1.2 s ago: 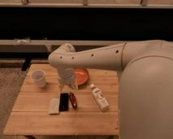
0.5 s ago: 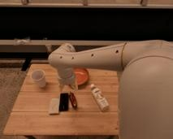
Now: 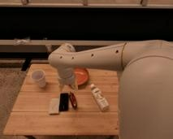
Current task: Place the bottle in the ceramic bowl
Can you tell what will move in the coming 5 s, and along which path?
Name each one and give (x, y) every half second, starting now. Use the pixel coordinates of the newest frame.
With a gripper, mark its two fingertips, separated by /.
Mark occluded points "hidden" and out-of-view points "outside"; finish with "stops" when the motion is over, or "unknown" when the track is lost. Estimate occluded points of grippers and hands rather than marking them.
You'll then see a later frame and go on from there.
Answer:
white plastic bottle: (100, 98) (100, 98) (100, 98) (100, 98) (100, 98) (99, 98) (98, 99) (97, 99) (97, 98) (95, 96) (94, 89)
robot's right gripper: (61, 91)/(78, 89) (61, 91)/(78, 89) (61, 91)/(78, 89) (74, 92)/(90, 91) (83, 96)/(99, 95) (87, 97)/(102, 96) (90, 97)/(104, 96) (91, 98)/(105, 98) (90, 100)/(102, 99) (94, 97)/(96, 97) (93, 88)/(95, 88)

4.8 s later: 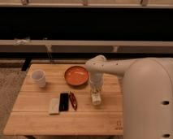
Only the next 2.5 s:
white plastic bottle: (95, 93) (92, 83) (88, 77) (84, 76) (80, 75) (76, 74)
robot's right gripper: (94, 94)/(95, 93) (91, 84)/(92, 83) (88, 78)/(89, 77) (80, 75)/(88, 72) (70, 73)/(85, 67) (70, 73)/(84, 67)

